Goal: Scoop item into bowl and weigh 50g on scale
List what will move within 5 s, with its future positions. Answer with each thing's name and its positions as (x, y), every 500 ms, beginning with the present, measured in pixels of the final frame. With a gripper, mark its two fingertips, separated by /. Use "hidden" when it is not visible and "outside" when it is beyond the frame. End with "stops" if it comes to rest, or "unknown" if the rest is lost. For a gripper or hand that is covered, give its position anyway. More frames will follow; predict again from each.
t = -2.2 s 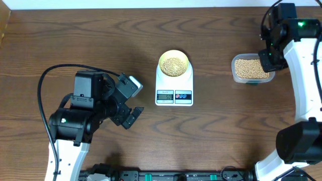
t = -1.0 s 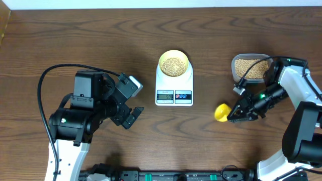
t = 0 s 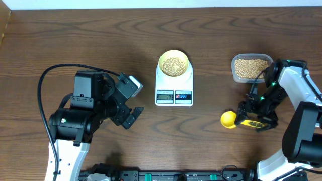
yellow measuring scoop: (240, 121) (270, 118) (274, 112) stops
robot's right gripper: (236, 124)/(256, 131) (255, 98)/(284, 108) (213, 61)/(237, 61) (209, 57)/(232, 57) (220, 76)/(246, 68) (252, 107)/(288, 101) (250, 129)/(283, 124) (246, 125)/(277, 120) (237, 110)/(265, 108) (234, 103)/(261, 102) (233, 104)/(260, 103)

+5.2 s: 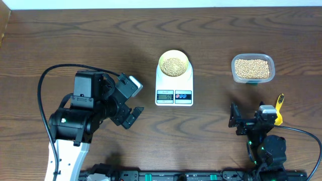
robot's left gripper: (123, 89)/(142, 110) (125, 86)/(143, 107) (109, 103)/(135, 120) (83, 139)/(114, 148) (75, 147)/(108, 153) (69, 156)/(103, 159) (67, 163)/(101, 166) (67, 158)/(102, 161) (71, 138)/(104, 140) (91, 108)/(118, 108) (97, 107)/(122, 106)
robot's right gripper: (233, 104)/(259, 103) (233, 104)/(259, 103) (233, 104)/(259, 103) (233, 104)/(259, 103) (233, 104)/(259, 103) (233, 104)/(259, 103) (233, 104)/(259, 103) (234, 103)/(261, 102) (242, 100)/(269, 101) (247, 99)/(274, 102) (247, 99)/(274, 102)

